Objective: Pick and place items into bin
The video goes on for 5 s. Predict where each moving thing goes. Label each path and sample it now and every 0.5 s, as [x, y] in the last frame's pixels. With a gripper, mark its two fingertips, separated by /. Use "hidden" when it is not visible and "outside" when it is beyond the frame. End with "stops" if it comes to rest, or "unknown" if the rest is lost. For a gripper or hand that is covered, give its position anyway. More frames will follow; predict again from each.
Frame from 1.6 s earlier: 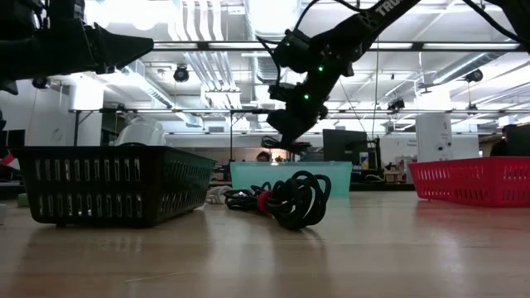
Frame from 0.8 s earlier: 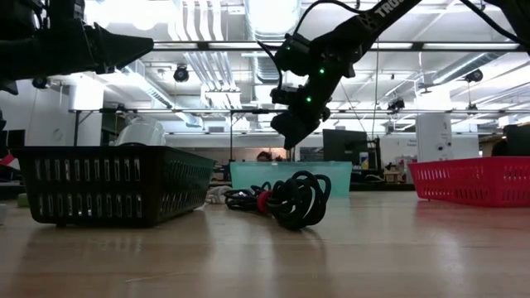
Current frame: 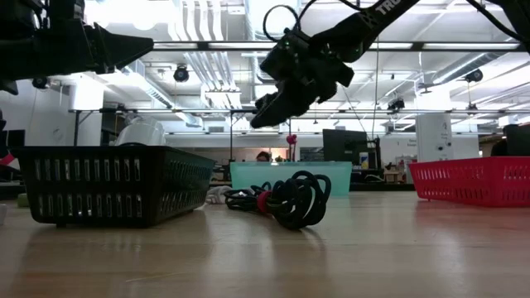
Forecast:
white cable bundle: [220, 195] [220, 195] [220, 195] [220, 195] [221, 194] [228, 157] [258, 145] [283, 157] hidden hidden hidden
robot's right gripper: [257, 121]/[251, 125] [249, 147]/[239, 146] [244, 179]/[231, 174] [241, 202]/[231, 194] [251, 205]/[247, 203] [251, 173]/[251, 173] [266, 132]/[266, 132] [291, 151]/[292, 151] [289, 152]/[293, 149] [255, 135]/[251, 135] [265, 131]/[250, 125]

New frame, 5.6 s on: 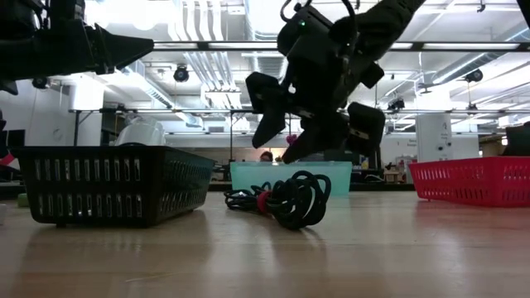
black cable with red strap: [282, 200] [282, 201] [282, 202] [282, 196] [279, 160] [276, 124] [285, 145] [288, 183] stops
robot's right gripper: [279, 159]/[254, 146] [268, 205]/[245, 189] [264, 204]/[245, 191] [266, 205]/[265, 204] [274, 131]/[274, 131] [296, 88]/[296, 87] [307, 122]/[307, 122] [308, 130]/[312, 126] [315, 102]/[316, 103] [366, 82]/[366, 83] [384, 76]/[384, 77]

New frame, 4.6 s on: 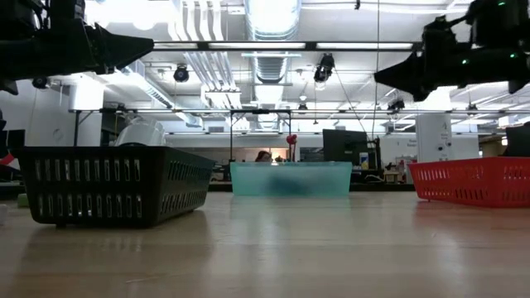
green and white box: [60, 199] [60, 199] [60, 199] [60, 199] [60, 199] [60, 199] [52, 199] [52, 199] [47, 199] [44, 199] [76, 182]
robot's left gripper: [151, 47]/[151, 46] [151, 47]/[151, 45] [164, 61]/[162, 58] [134, 138]/[128, 133] [110, 177]/[102, 176] [120, 178]/[114, 181] [107, 183]/[100, 187] [120, 168]/[109, 171] [107, 186]/[90, 190] [100, 202]/[89, 204] [108, 177]/[108, 177]
robot's right gripper: [371, 78]/[371, 79] [388, 72]/[388, 72] [392, 86]/[392, 86] [392, 93]/[392, 93] stops

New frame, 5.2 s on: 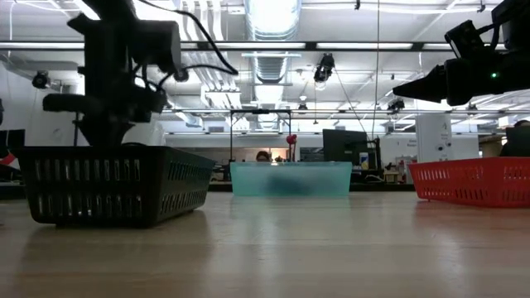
green and white box: [98, 170] [131, 145] [164, 119] [168, 106] [144, 110] [136, 125] [118, 183] [114, 195] stops
robot's left gripper: [115, 160]/[115, 160] [147, 109]/[147, 109] [165, 111]/[165, 111] [152, 106]/[152, 106] [129, 112]/[129, 112] [119, 121]/[123, 121] [125, 123]/[142, 119] [46, 91]/[64, 78] outside [39, 90]/[28, 61] outside
robot's right gripper: [391, 92]/[391, 92] [391, 91]/[391, 91] [391, 93]/[392, 93] [393, 105]/[393, 105] [393, 105]/[393, 105] [393, 105]/[393, 105] [393, 105]/[393, 105] [393, 105]/[393, 105] [393, 105]/[393, 105] [392, 98]/[392, 98] [391, 86]/[391, 86]

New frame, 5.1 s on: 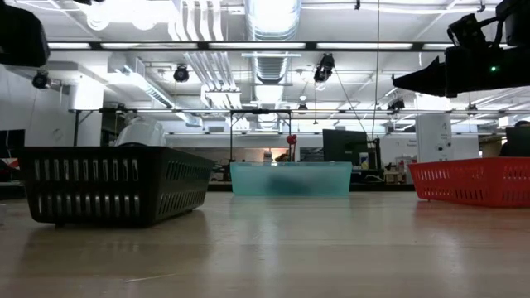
green and white box: [1, 214] [1, 214] [1, 214] [1, 214] hidden hidden hidden [3, 121] [76, 114] [135, 110] [143, 129]
robot's left gripper: outside outside outside outside outside outside outside outside [131, 67]/[131, 67] [162, 79]/[162, 79] [153, 93]/[160, 83]

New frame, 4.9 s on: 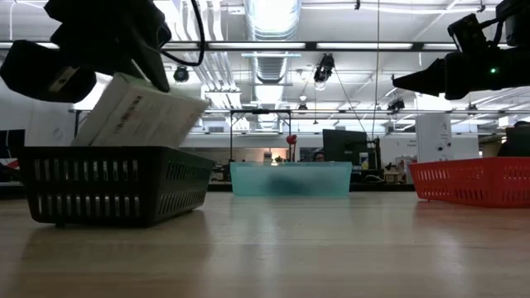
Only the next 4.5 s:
green and white box: [114, 195] [113, 197] [113, 197] [113, 197] [104, 197] [91, 197] [83, 197] stops
green and white box: [139, 119] [156, 159] [156, 159] [156, 159] [135, 166] [108, 175] [99, 176] stops
black plastic basket: [112, 185] [113, 185] [113, 185] [113, 185] [106, 185] [95, 185] [89, 185] stops
robot's left gripper: [161, 88]/[165, 83] [153, 98]/[168, 79] [211, 87]/[217, 71] [227, 115]/[227, 111] [212, 128]/[212, 127] [186, 144]/[186, 144] [233, 79]/[233, 78] [195, 80]/[195, 79] [151, 71]/[151, 71] [135, 71]/[134, 71]

